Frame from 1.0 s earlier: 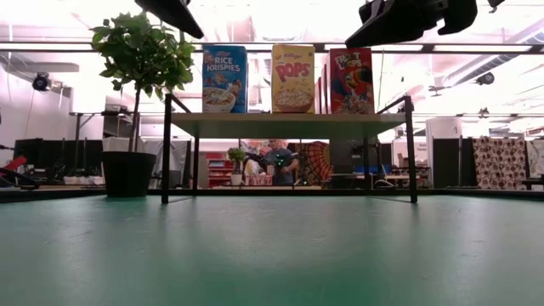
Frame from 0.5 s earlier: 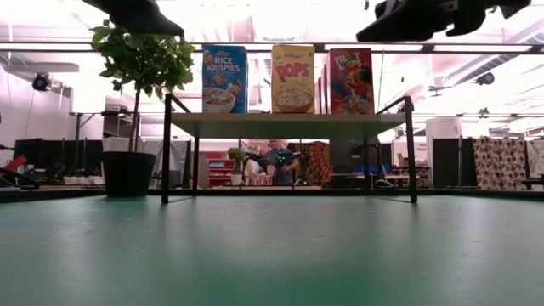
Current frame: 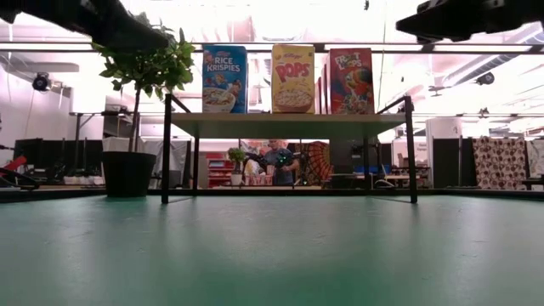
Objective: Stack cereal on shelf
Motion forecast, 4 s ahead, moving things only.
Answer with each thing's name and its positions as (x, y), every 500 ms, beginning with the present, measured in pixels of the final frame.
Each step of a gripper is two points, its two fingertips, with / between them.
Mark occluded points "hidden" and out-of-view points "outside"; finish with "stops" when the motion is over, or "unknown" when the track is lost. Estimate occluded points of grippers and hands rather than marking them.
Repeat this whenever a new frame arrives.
robot's left gripper: (169, 44)/(169, 44) (154, 62)/(154, 62) (141, 74)/(141, 74) (138, 70)/(138, 70) (140, 79)/(140, 79) stops
robot's right gripper: (395, 22)/(395, 22) (429, 16)/(429, 16) (435, 33)/(435, 33) (436, 83)/(436, 83) stops

